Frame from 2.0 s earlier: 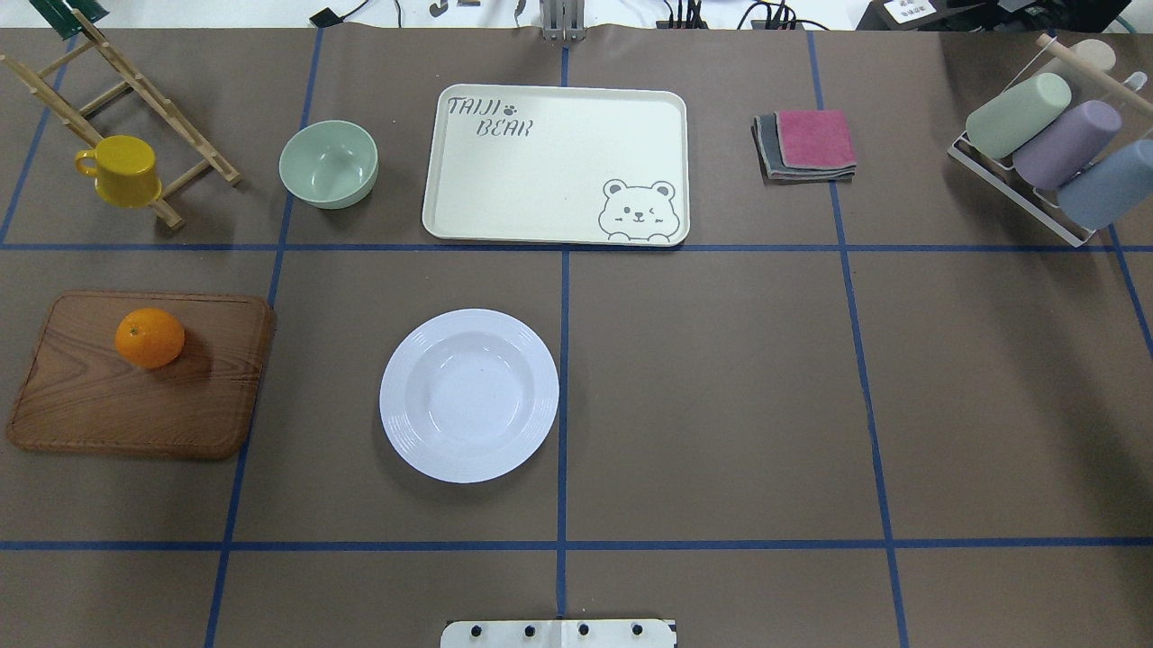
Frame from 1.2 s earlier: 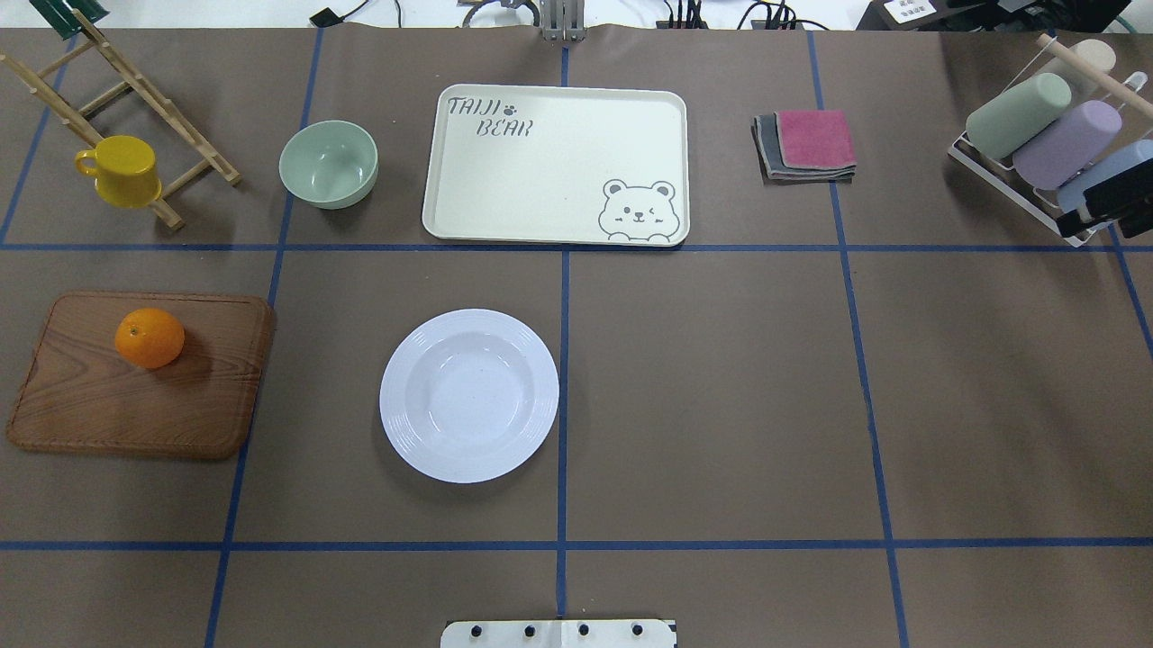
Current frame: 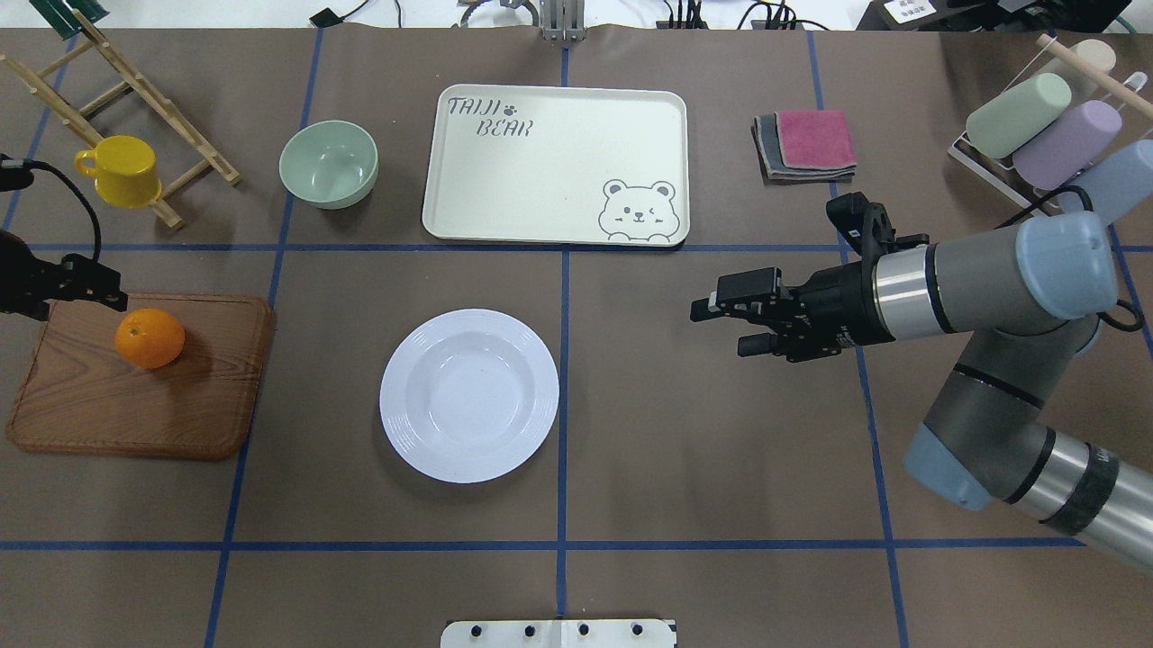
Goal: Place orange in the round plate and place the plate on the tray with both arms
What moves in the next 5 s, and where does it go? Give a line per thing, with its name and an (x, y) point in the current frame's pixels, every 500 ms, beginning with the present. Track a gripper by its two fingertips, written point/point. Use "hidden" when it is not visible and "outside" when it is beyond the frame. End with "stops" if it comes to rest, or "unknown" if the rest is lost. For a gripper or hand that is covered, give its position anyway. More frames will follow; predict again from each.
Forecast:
orange: (150, 338) (150, 338) (150, 338) (153, 338) (170, 334) (233, 315) (353, 322) (396, 346) (439, 370) (455, 379) (454, 378)
robot's left gripper: (45, 310)/(119, 302) (103, 314)/(171, 305) (118, 322)/(185, 314) (123, 334)/(189, 327) (135, 341)/(194, 333) (212, 319)/(266, 305) (344, 331)/(399, 314) (407, 371)/(462, 354) (423, 382)/(476, 367) (414, 373)/(480, 354) (380, 343)/(448, 323)
robot's right gripper: (692, 313)/(736, 347) (668, 329)/(711, 364) (653, 345)/(697, 379) (643, 357)/(688, 390) (614, 369)/(660, 401) (575, 362)/(620, 393) (554, 358)/(599, 387) (538, 364)/(583, 392) (532, 380)/(577, 405) (525, 389)/(569, 414) (514, 399)/(556, 421)

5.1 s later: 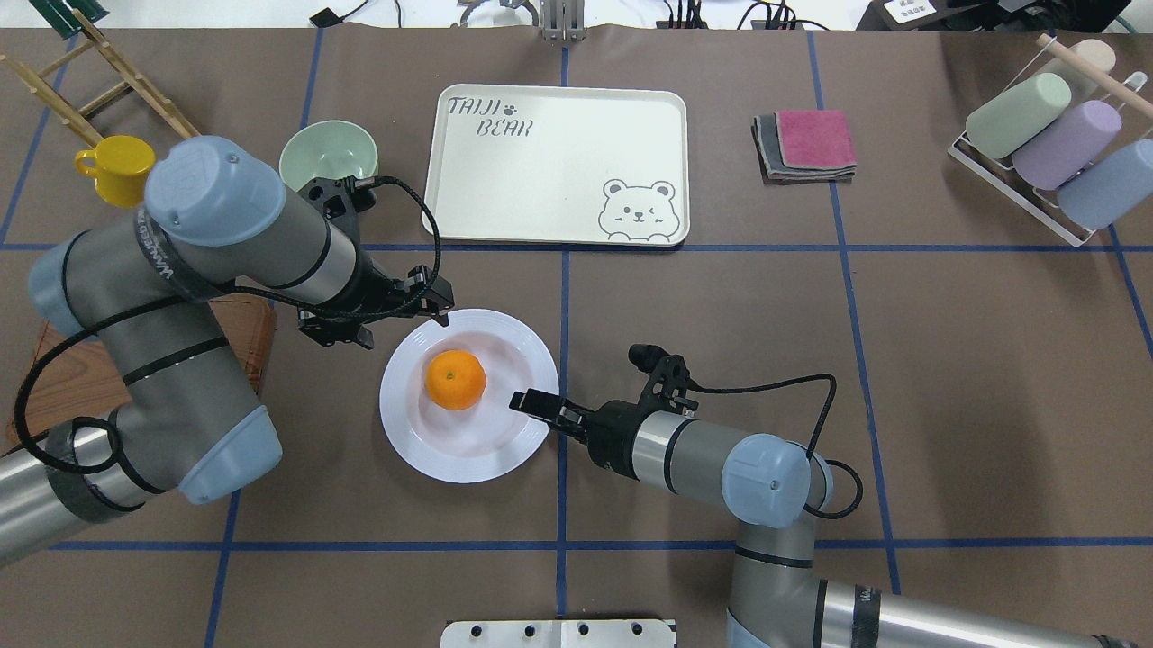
orange: (454, 378) (435, 374) (424, 367) (430, 274) (473, 210) (515, 146) (529, 139) (535, 145) stops
round white plate: (468, 394) (450, 388) (445, 380) (449, 292) (486, 226) (522, 159) (537, 152) (544, 160) stops
robot's left gripper: (375, 339)/(443, 320) (319, 305)/(388, 286) (288, 274)/(357, 254) (206, 237)/(276, 226) (94, 216)/(162, 225) (72, 210)/(139, 223) (68, 209)/(136, 222) (62, 204)/(130, 218) (10, 207)/(78, 226) outside outside
robot's right gripper: (513, 400)/(555, 422) (507, 403)/(517, 408) (502, 392)/(504, 393) (512, 298)/(513, 300) (541, 183)/(542, 185) (555, 177)/(556, 179) (564, 181)/(567, 188) (586, 212)/(629, 244) (720, 238)/(790, 242) (906, 202)/(987, 189) (1122, 239)/outside

